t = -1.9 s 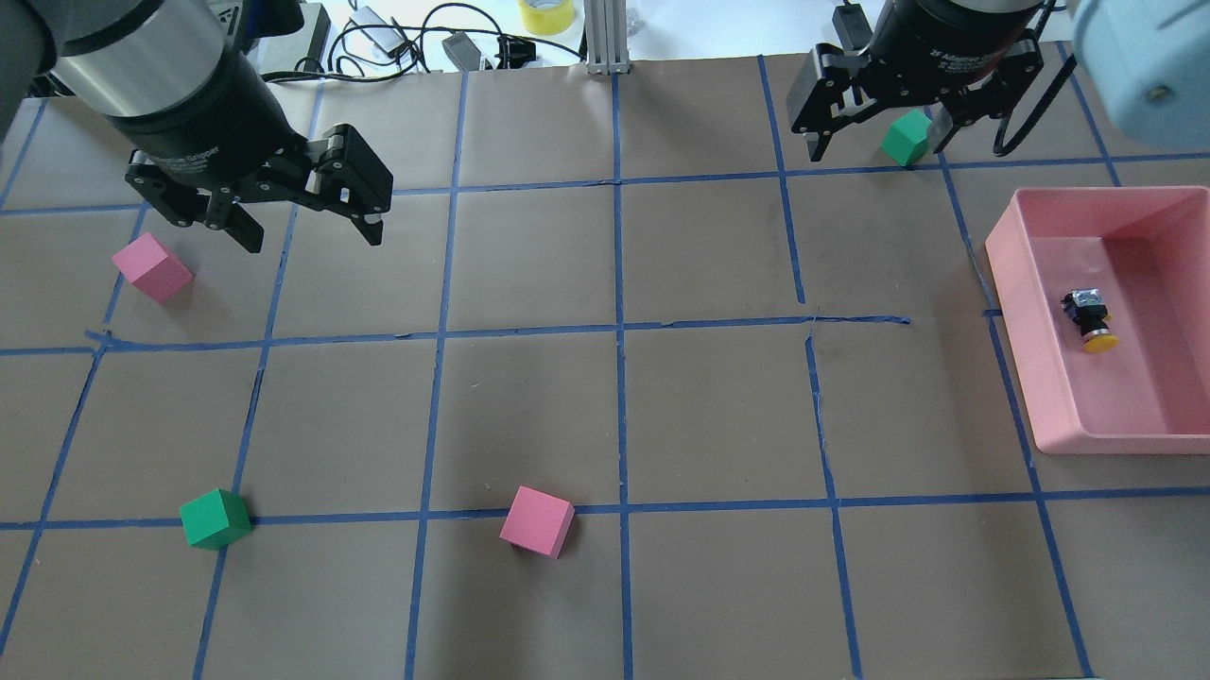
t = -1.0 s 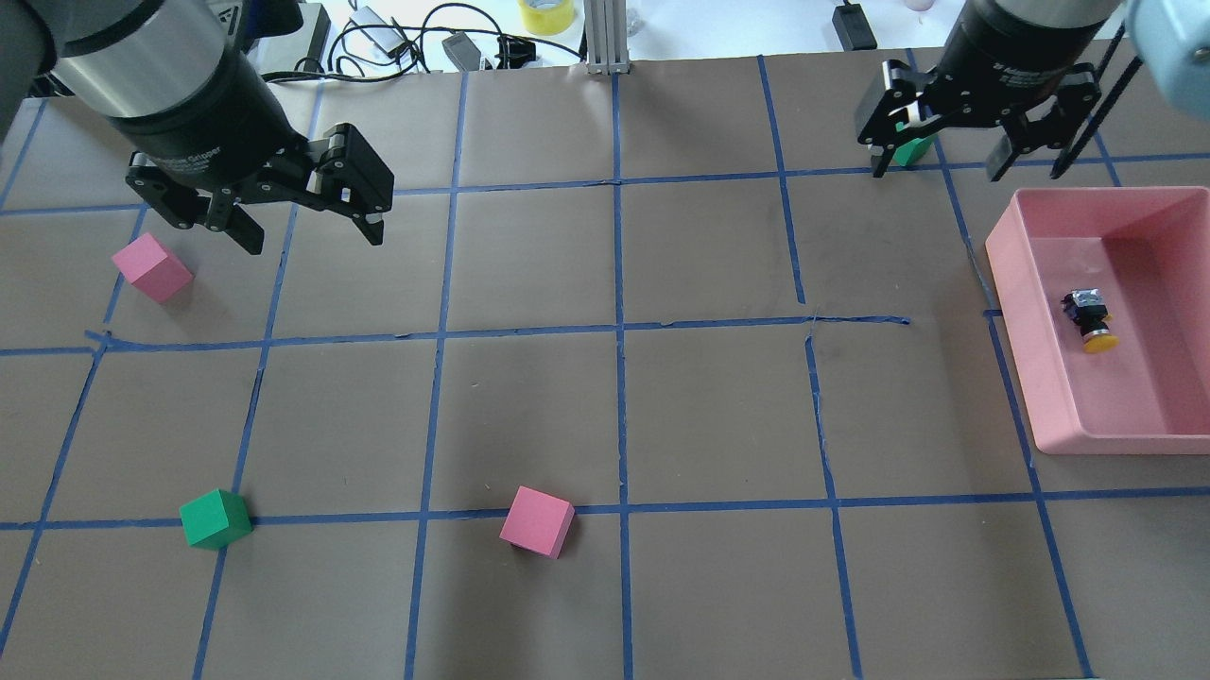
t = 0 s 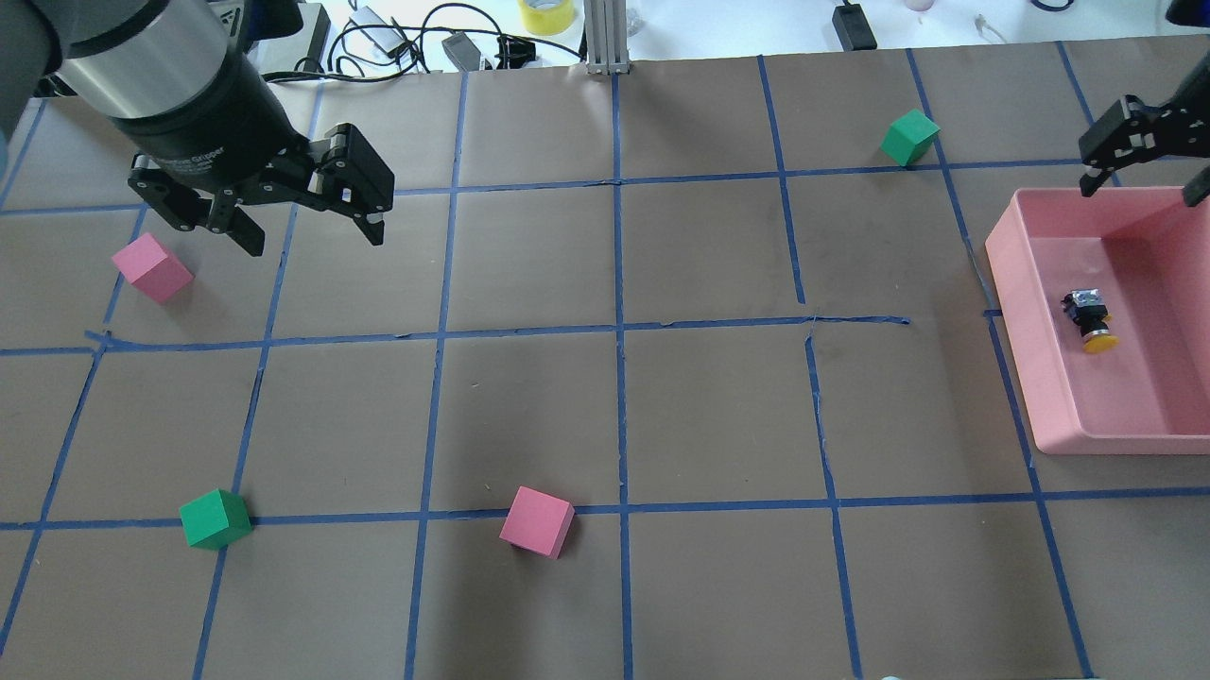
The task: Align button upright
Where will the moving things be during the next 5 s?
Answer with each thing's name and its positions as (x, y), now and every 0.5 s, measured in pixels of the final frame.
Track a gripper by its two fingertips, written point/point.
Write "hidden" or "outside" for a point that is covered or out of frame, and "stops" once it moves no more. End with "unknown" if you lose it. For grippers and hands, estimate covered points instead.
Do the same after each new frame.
robot's right gripper: (1085, 187)/(1180, 196) (1122, 209)/outside (1127, 220)/outside (1122, 239)/(1205, 250) (1108, 252)/(1189, 262) (1101, 252)/(1180, 262) (1086, 255)/(1160, 263) (1081, 261)/(1154, 267) (1073, 272)/(1145, 276) (1064, 290)/(1135, 294) (1063, 291)/(1134, 295)

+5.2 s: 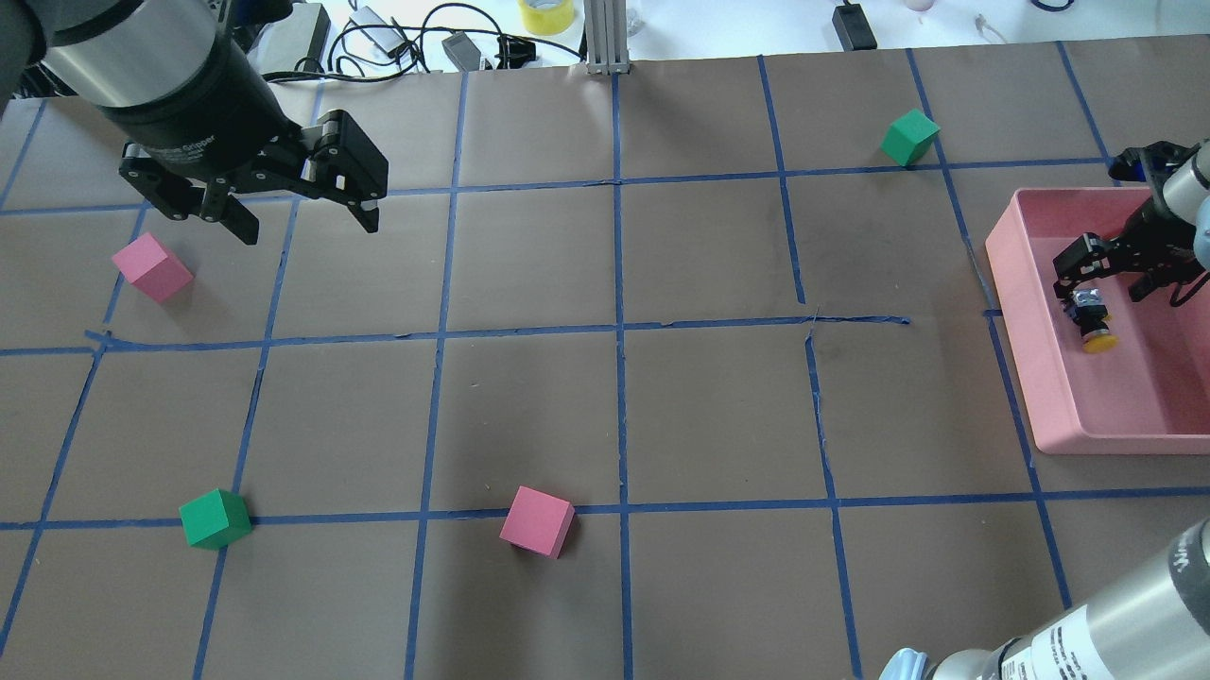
black push button with yellow cap: (1089, 319) (1089, 319) (1089, 319) (1089, 319) (1089, 319) (1089, 319) (1089, 319) (1102, 291) (1118, 250) (986, 183) (757, 210)
robot's right gripper: (1062, 291)/(1133, 295) (1060, 292)/(1130, 296) (1056, 298)/(1126, 301) (1064, 302)/(1133, 305) (1065, 298)/(1135, 300) (1064, 298)/(1135, 301) (1071, 305)/(1120, 307) (1081, 298)/(1112, 299) (1109, 238)/(1143, 237) (974, 162)/(1008, 158) (740, 188)/(773, 189)

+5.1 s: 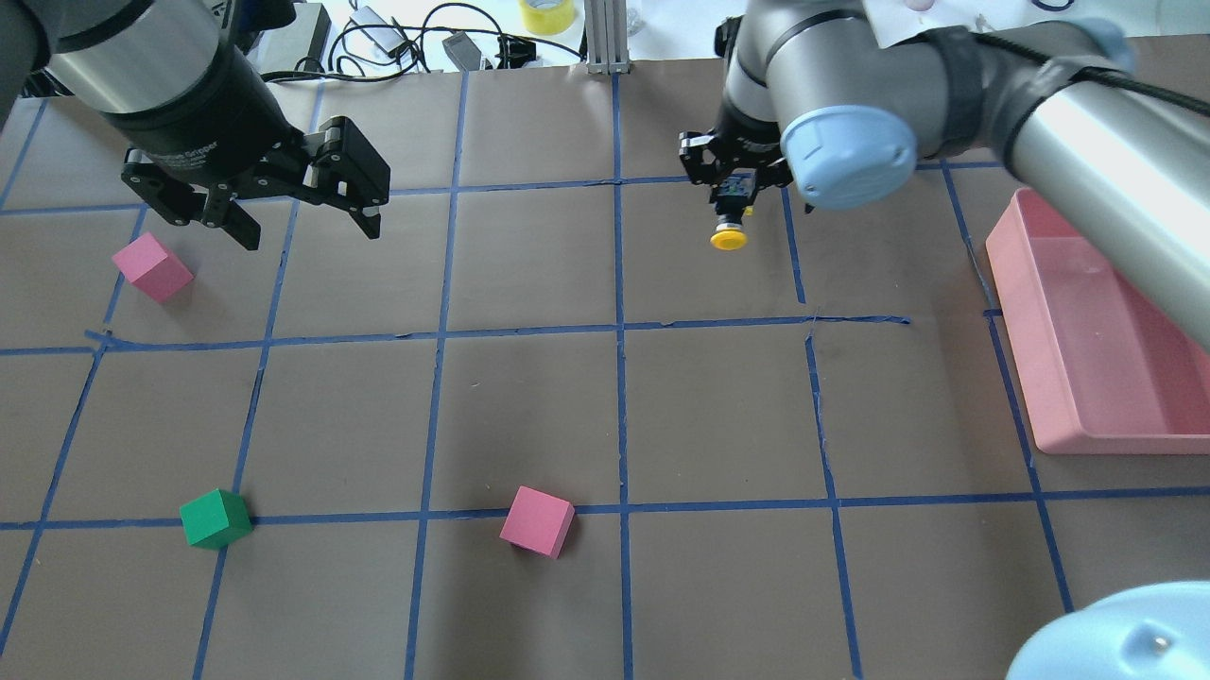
black push button with yellow cap: (732, 213) (642, 259) (601, 287) (604, 299) (606, 307) (607, 314) (607, 314) (607, 314) (607, 314) (607, 314) hidden
robot's left gripper: (262, 241)/(372, 229) (261, 241)/(372, 229) (261, 240)/(371, 229) (262, 241)/(372, 229) (263, 241)/(373, 229) (264, 241)/(373, 229) (266, 242)/(375, 230) (289, 251)/(394, 233) (402, 270)/(490, 249) (491, 308)/(568, 292) (542, 324)/(612, 314)
robot's right gripper: (719, 195)/(751, 197) (610, 248)/(640, 250) (584, 272)/(613, 271) (587, 285)/(614, 281) (591, 300)/(622, 297) (571, 277)/(638, 267) (667, 212)/(746, 200) (767, 173)/(858, 159) (779, 173)/(872, 159) stops

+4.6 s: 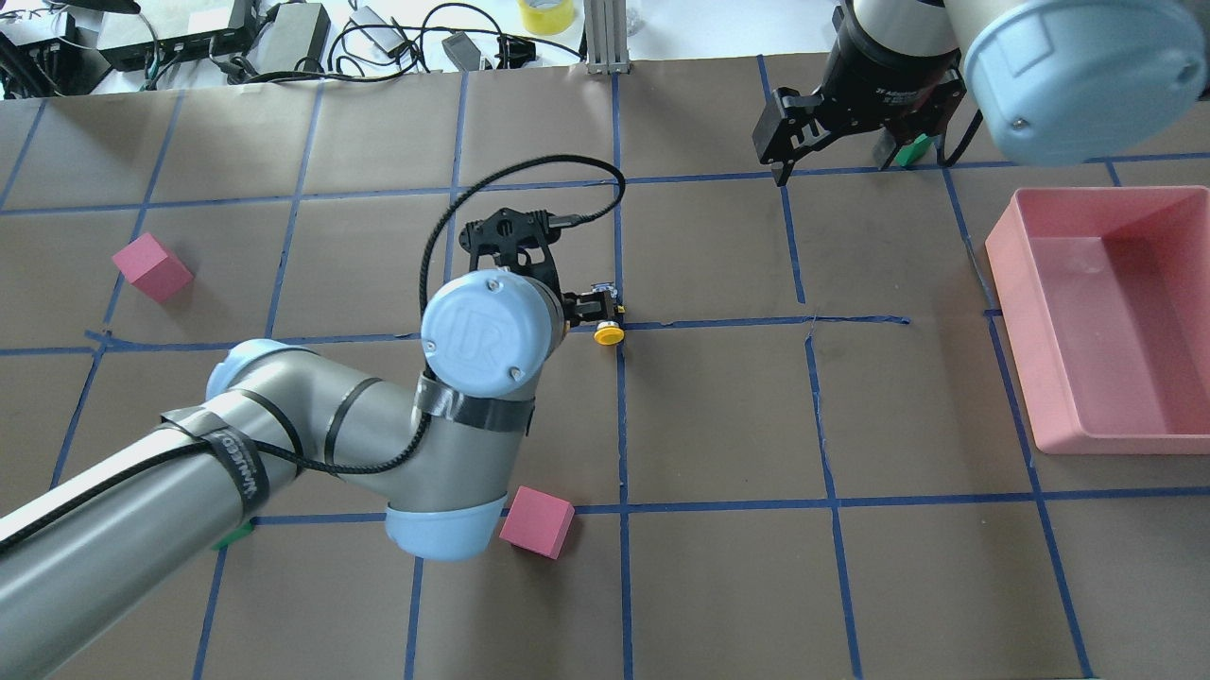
black push button with yellow cap: (607, 314) hidden hidden hidden hidden hidden hidden (565, 274) (586, 260) (604, 256) (609, 278)
robot's left gripper: (508, 317)/(583, 304) (551, 326)/(618, 317) (574, 307)/(632, 300) (572, 326)/(627, 320) (584, 321)/(617, 318) (587, 315)/(612, 314) (568, 289)/(594, 287) (549, 287)/(577, 278) (582, 292)/(601, 270) (611, 267)/(619, 242) (616, 294)/(623, 272)

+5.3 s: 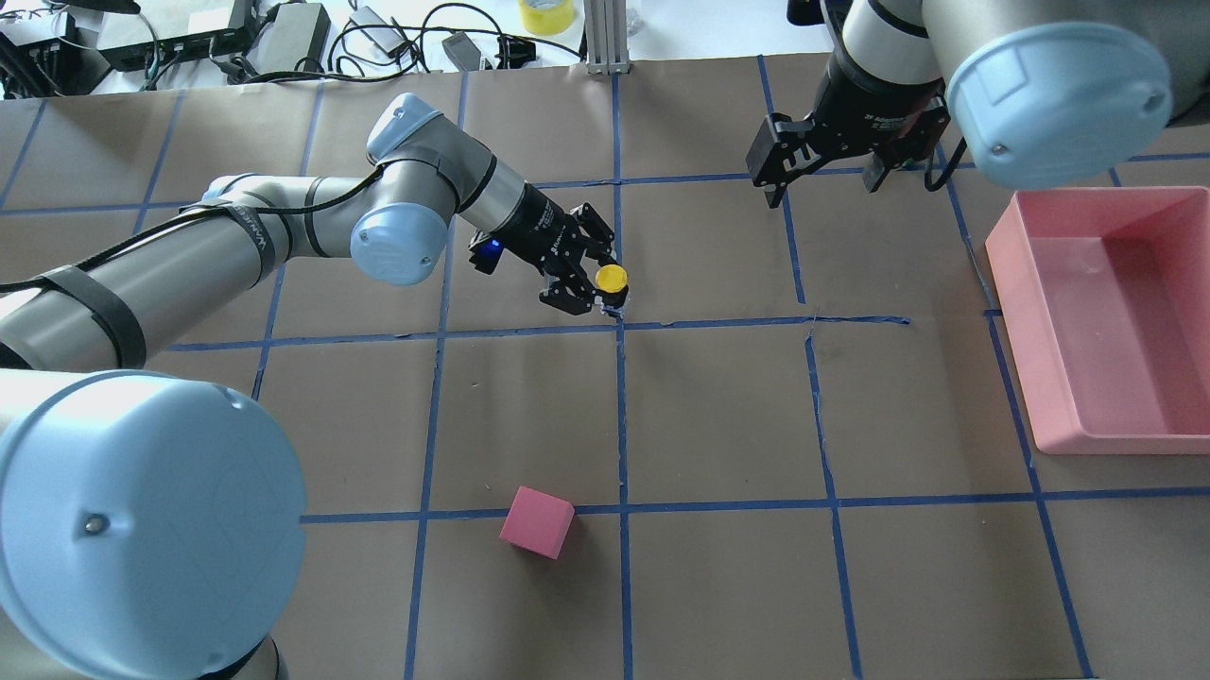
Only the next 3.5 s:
robot's left gripper: (617, 302)/(624, 280) (613, 311)/(626, 268) (599, 246)/(619, 179) (561, 168)/(599, 82) (442, 194)/(523, 124) (325, 193)/(430, 173) (274, 199)/(376, 194) (274, 217)/(373, 215)

